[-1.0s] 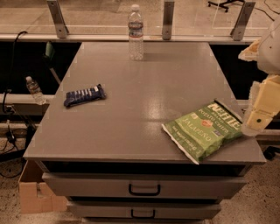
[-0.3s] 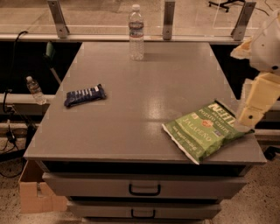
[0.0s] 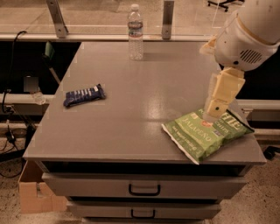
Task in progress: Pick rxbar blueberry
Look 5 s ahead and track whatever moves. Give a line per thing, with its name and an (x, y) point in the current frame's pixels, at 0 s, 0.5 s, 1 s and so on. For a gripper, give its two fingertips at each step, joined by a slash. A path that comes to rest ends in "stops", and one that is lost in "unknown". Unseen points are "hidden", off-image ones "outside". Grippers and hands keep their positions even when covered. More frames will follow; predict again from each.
dark blue RXBAR snack bar: (85, 96) (85, 96) (85, 96) (85, 96) (85, 96) (85, 96) (85, 96) (85, 96) (85, 96) (84, 98) (82, 101)
robot gripper with yellow fingers: (210, 119)/(201, 51) (168, 112)/(162, 48) (145, 110)/(140, 47) (127, 108)/(126, 48) (104, 107)/(105, 52) (85, 107)/(89, 58) (75, 112)/(80, 67) (76, 114)/(81, 74) (77, 115)/(82, 82) (76, 112)/(79, 87) (75, 108)/(77, 94)

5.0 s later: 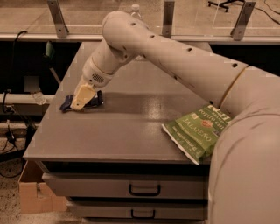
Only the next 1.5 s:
dark blue RXBAR snack bar: (82, 101) (83, 93) (84, 75) (84, 59)
robot gripper with yellow fingers: (75, 108)/(77, 94) (76, 101)/(77, 88) (76, 81)/(79, 67) (76, 64)/(80, 48)

